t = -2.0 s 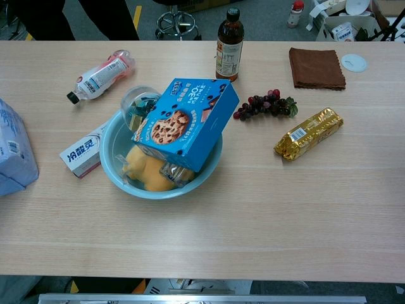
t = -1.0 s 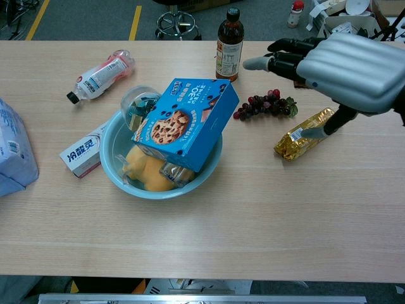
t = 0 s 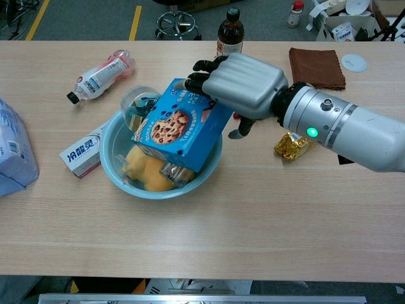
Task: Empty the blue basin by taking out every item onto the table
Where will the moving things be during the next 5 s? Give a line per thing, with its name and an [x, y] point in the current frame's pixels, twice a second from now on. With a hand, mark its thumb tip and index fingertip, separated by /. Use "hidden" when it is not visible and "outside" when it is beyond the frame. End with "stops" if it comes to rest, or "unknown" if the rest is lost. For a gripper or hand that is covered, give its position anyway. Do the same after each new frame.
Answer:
blue cookie box: [186, 122] [172, 117] [159, 117] [178, 93] [278, 51] [339, 51] [346, 47] [322, 61] [303, 74] [293, 64] [289, 68]
clear jar of binder clips: [144, 110] [138, 111] [133, 111] stops
blue plastic basin: [161, 146] [158, 144] [156, 141] stops
bunch of purple grapes: [266, 106] [266, 106] hidden [266, 106] [266, 106] [266, 106] [266, 106] [265, 108] [264, 113] stops
right robot hand: [229, 136]/[174, 85] [209, 121]/[154, 80] [194, 118]/[158, 96] [206, 94]/[179, 67] [301, 63]/[278, 29] [352, 65]/[339, 33] [360, 60]/[351, 27] [337, 72]/[329, 40] [320, 85]/[308, 47] [304, 83]/[277, 26] [265, 114]/[227, 77]

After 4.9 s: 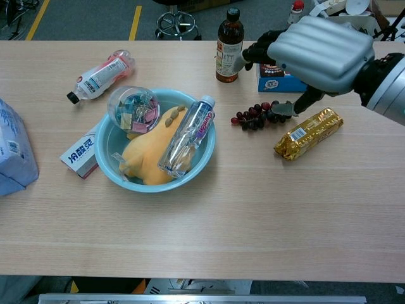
clear water bottle: [187, 139] [187, 139] [187, 139] [187, 139] [187, 139] [185, 139] [191, 131] [242, 106] [271, 122] [279, 147] [268, 148]
right robot hand: [272, 109]/[234, 70] [238, 135]/[197, 106] [218, 145]/[175, 121] [208, 145]/[167, 125] [204, 144]/[168, 127] [199, 144]/[170, 129] [205, 135]/[181, 119] [256, 111]/[236, 91] [285, 126]/[262, 108] [292, 149]/[269, 134] [289, 145]/[261, 127]

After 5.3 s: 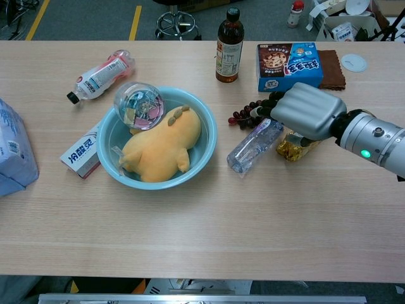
clear jar of binder clips: [139, 106] [139, 106] [139, 106] [139, 106] [139, 106] [139, 106] [139, 106] [139, 105] [134, 100] [130, 97] [130, 97]
yellow plush toy: [161, 145] [161, 145] [161, 145] [161, 145] [161, 145] [161, 145] [161, 145] [159, 145] [148, 143] [140, 142] [139, 142]
blue plastic basin: [157, 138] [157, 138] [157, 138] [157, 138] [157, 138] [157, 138] [157, 138] [155, 137] [143, 134] [136, 132] [135, 132]
white toothpaste box: [97, 143] [97, 143] [97, 143] [97, 143] [97, 143] [97, 143] [97, 143] [97, 142] [93, 140] [87, 138] [86, 138]
right robot hand: [285, 137]/[251, 114] [320, 100]/[290, 62] [342, 93]/[315, 58] [362, 86]/[336, 49] [364, 94]/[338, 60] [314, 133]/[288, 110] [264, 163]/[240, 147] [240, 167]/[219, 154] [217, 171]/[204, 162] [226, 155]/[206, 140] [299, 100]/[273, 73]
left robot hand: outside outside outside outside [25, 116]/[44, 41] [38, 101]/[57, 26] [8, 99]/[21, 19] [0, 98]/[7, 20] outside [0, 87]/[15, 11] [30, 95]/[49, 22]

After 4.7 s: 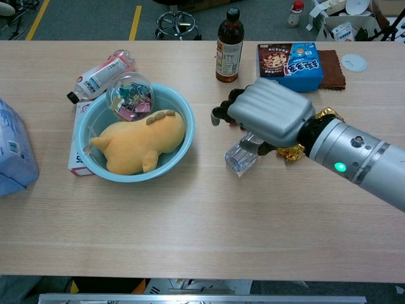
yellow plush toy: [139, 142] [139, 142] [139, 142] [139, 142] [139, 142] [139, 142] [139, 142] [140, 143] [140, 148] [140, 152] [139, 153]
blue plastic basin: [135, 132] [135, 132] [135, 132] [135, 132] [135, 132] [135, 132] [135, 132] [135, 133] [136, 138] [135, 143] [134, 144]
right robot hand: [240, 143]/[215, 125] [339, 71]/[313, 38] [392, 39]/[372, 0] [393, 45]/[371, 6] [394, 50]/[371, 10] [395, 54]/[372, 12] [398, 55]/[376, 14] [400, 55]/[379, 14] [404, 54]/[386, 13] [404, 53]/[390, 10] [404, 49]/[387, 5]
left robot hand: [0, 87]/[15, 11] [50, 101]/[72, 30] [84, 95]/[105, 35] [102, 93]/[122, 44] [115, 93]/[124, 54] [125, 95]/[128, 62] [130, 98]/[129, 70] [134, 99]/[130, 75] [131, 100]/[126, 79] [117, 106]/[123, 79] [107, 96]/[120, 65]

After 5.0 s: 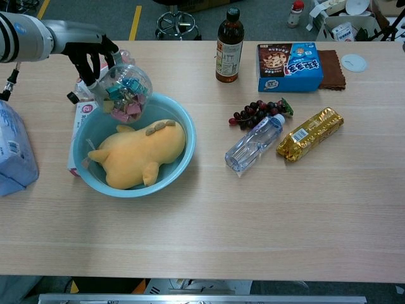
clear jar of binder clips: [124, 93] [87, 58] [56, 68] [54, 97] [46, 123] [46, 133] stops
yellow plush toy: [139, 153] [139, 153] [139, 153] [139, 153] [139, 153] [139, 153] [139, 153] [139, 153] [139, 153] [147, 154] [166, 156]
blue plastic basin: [134, 144] [134, 144] [134, 144] [134, 144] [134, 144] [134, 144] [134, 144] [134, 144] [134, 144] [142, 145] [161, 148]
right robot hand: [404, 49]/[387, 5] [397, 51]/[375, 6] [396, 55]/[372, 11] [393, 59]/[369, 17] [384, 66]/[359, 26] [351, 86]/[321, 52] [354, 84]/[325, 50] [360, 82]/[331, 47] [368, 79]/[339, 44] [374, 77]/[346, 41] [373, 78]/[345, 42]
left robot hand: [107, 96]/[120, 65] [68, 63]/[79, 27] [42, 77]/[51, 40] [44, 93]/[56, 59] [44, 87]/[61, 47] [37, 87]/[54, 40] [37, 128]/[50, 91] [42, 155]/[55, 123] [53, 168]/[67, 138] [70, 170]/[81, 142] [89, 168]/[100, 138]

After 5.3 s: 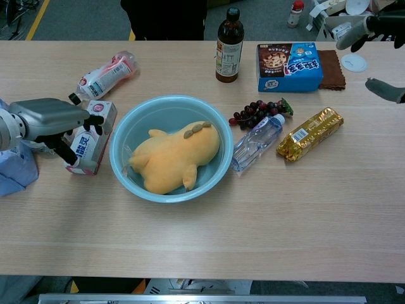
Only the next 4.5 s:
yellow plush toy: [176, 156] [176, 156] [176, 156] [176, 156] [176, 156] [168, 150] [177, 103] [297, 58] [339, 70] [308, 97]
right robot hand: [366, 82]/[337, 47] [296, 134]/[254, 89] [235, 152]/[190, 112] [205, 157]/[167, 126] [196, 161]/[161, 135] [184, 151]/[163, 129] [198, 108]/[175, 77] [313, 67]/[297, 32] [352, 76]/[340, 44] [366, 67]/[344, 10]
left robot hand: [97, 165]/[111, 131] [54, 120]/[65, 69] [17, 94]/[22, 28] [0, 95]/[2, 24] outside outside outside outside outside outside

